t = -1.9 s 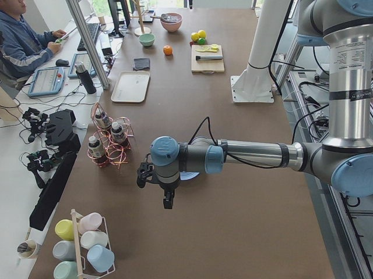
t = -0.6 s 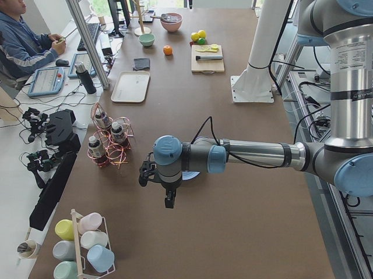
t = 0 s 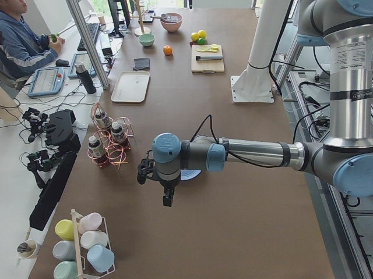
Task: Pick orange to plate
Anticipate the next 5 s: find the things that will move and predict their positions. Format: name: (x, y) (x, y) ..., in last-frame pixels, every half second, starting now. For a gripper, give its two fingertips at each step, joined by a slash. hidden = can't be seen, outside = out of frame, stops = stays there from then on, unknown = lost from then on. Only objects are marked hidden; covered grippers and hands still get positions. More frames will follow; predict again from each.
blue plate: (182, 163) (182, 163) (182, 163) (182, 163) (183, 162) (183, 161) (184, 159) (178, 145) (171, 129) (165, 114) (169, 103)
robot's left gripper: (169, 202)/(173, 181) (168, 201)/(172, 180) (159, 191)/(165, 171) (151, 185)/(161, 166) (151, 176)/(162, 160) (158, 185)/(166, 169) (171, 182)/(178, 168) (176, 180)/(180, 172) (172, 170)/(172, 169) (161, 135)/(161, 135) (164, 107)/(164, 107)
robot's right gripper: (191, 10)/(190, 5) (191, 10)/(190, 5) (190, 9)/(189, 5) (184, 11)/(182, 6) (178, 28)/(177, 23) (176, 39)/(176, 34) stops

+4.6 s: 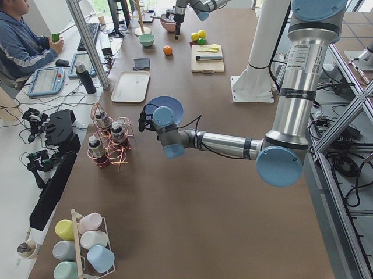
blue plate: (164, 112) (170, 102) (175, 92) (178, 87) stops
orange: (168, 50) (168, 50) (168, 50) (168, 50) (168, 50) (168, 50) (168, 50) (168, 50) (168, 52) (167, 57) (167, 61)
robot's left gripper: (160, 131)/(160, 131) (165, 105)/(165, 105) (174, 98)/(174, 98) (176, 98)/(176, 95) (165, 106)/(166, 94) (156, 124)/(159, 110) (158, 155)/(161, 140) (159, 168)/(164, 151) stops
robot's right gripper: (176, 40)/(176, 35) (176, 40)/(176, 35) (175, 40)/(175, 35) (175, 40)/(175, 35) (173, 42)/(173, 37) (172, 45)/(172, 39) (169, 47)/(170, 41) (167, 51)/(168, 45) (169, 54)/(169, 48) (169, 55)/(169, 50) (166, 60)/(167, 55)

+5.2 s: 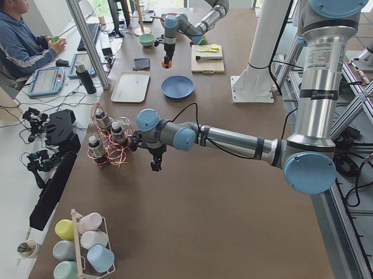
orange: (167, 63) (172, 72) (177, 82) (179, 86) stops
robot's left gripper: (159, 169)/(164, 152) (160, 170)/(165, 153) (161, 173)/(165, 156) (161, 175)/(166, 157) (162, 180)/(165, 162) (161, 190)/(165, 171) (161, 202)/(166, 181) (162, 204)/(167, 183) (161, 204)/(167, 182) (157, 205)/(164, 184) (157, 210)/(163, 189)
robot's right gripper: (167, 68)/(170, 63) (175, 83)/(179, 77) (179, 91)/(183, 85) (178, 91)/(182, 84) (173, 78)/(177, 71) (171, 44)/(172, 37) (174, 19)/(173, 12) (184, 5)/outside (189, 3)/outside stops

